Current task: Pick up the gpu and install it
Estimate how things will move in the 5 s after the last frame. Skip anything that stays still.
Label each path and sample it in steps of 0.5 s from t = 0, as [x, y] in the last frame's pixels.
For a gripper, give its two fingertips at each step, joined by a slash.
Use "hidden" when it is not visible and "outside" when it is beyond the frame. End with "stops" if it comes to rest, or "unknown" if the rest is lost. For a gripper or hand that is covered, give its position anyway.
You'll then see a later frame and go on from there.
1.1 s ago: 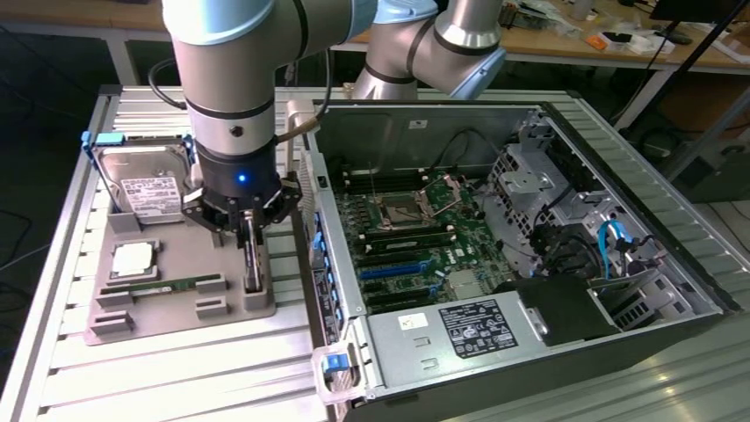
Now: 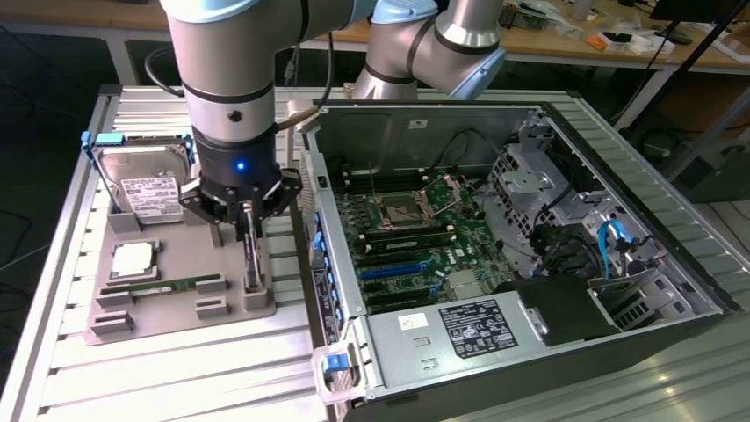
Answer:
graphics card: [250, 238] [249, 235] [249, 232] [248, 228] [248, 225] [247, 220] [246, 215] [246, 209] [245, 204] stops
black two-finger gripper: [241, 239]/[258, 237] [241, 236]/[258, 234] [241, 233]/[258, 230] [240, 230]/[258, 228] [239, 227]/[257, 225] [237, 223]/[256, 221] [236, 218]/[255, 216] [235, 213]/[254, 210] [235, 208]/[254, 206] stops

